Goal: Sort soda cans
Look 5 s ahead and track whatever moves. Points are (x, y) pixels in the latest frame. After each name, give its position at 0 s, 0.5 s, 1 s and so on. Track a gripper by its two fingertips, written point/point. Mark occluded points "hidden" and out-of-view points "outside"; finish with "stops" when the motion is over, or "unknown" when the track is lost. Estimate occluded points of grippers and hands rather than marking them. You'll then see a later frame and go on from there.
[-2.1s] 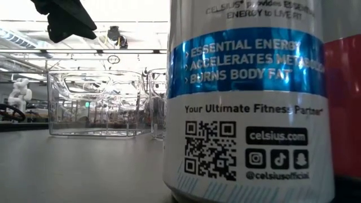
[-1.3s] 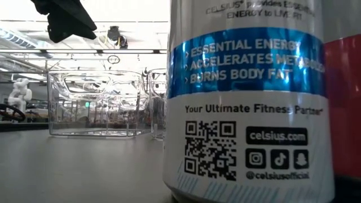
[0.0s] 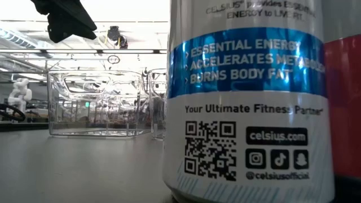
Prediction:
red and white can: (342, 90) (342, 90) (342, 90) (342, 90) (342, 90) (342, 90) (342, 85) (340, 54) (340, 35) hidden hidden

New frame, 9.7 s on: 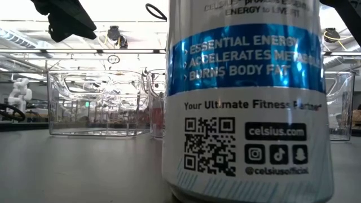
left gripper: (95, 38)/(96, 28) (95, 38)/(96, 28) (95, 38)/(96, 28) (95, 37)/(96, 27) (94, 35)/(95, 24) (98, 35)/(101, 14) (102, 35)/(108, 2) outside outside outside outside
right gripper: (174, 94)/(168, 89) outside outside outside outside outside (330, 43)/(337, 8) (330, 48)/(344, 10) (327, 48)/(344, 10) (327, 47)/(345, 10) (330, 47)/(343, 5)

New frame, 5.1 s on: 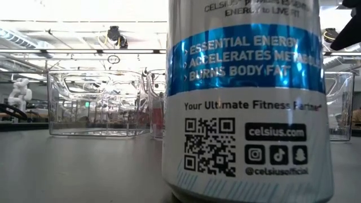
orange and white can: hidden hidden hidden hidden hidden hidden hidden hidden hidden (2, 28) (92, 18)
right gripper: (331, 47)/(343, 3) (332, 43)/(351, 1) (332, 40)/(356, 0) (331, 39)/(356, 0) (329, 39)/(355, 0) (330, 38)/(353, 3) (330, 37)/(350, 5) (330, 36)/(348, 8) (329, 36)/(345, 11) (323, 33)/(327, 27) (324, 33)/(327, 27)

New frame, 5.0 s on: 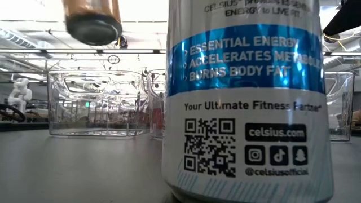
orange and white can: (92, 18) (112, 41) (127, 77) (133, 98) (137, 106) stops
left gripper: outside outside (131, 72)/(137, 69) (132, 88)/(140, 84) (136, 95)/(143, 90) (136, 95)/(144, 90) (136, 95)/(144, 90) (138, 94)/(145, 89) (139, 94)/(146, 89) (128, 91)/(133, 88) (117, 87)/(120, 87)
right gripper: (324, 33)/(327, 27) (323, 33)/(326, 28) (321, 36)/(323, 31) (317, 40)/(320, 33) stops

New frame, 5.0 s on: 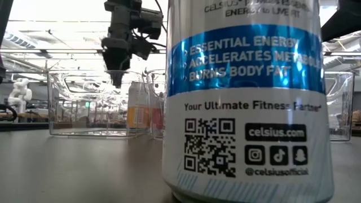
left gripper: (117, 87)/(120, 87) (96, 57)/(103, 51) (54, 25)/(70, 20) (11, 11)/(36, 24) outside outside outside outside outside outside outside
right gripper: (316, 41)/(318, 34) (316, 41)/(318, 33) (316, 40)/(317, 31) (315, 40)/(317, 31) (316, 41)/(317, 32) (316, 41)/(317, 33) (315, 38)/(316, 30) (309, 26)/(310, 18) (306, 23)/(307, 15) stops

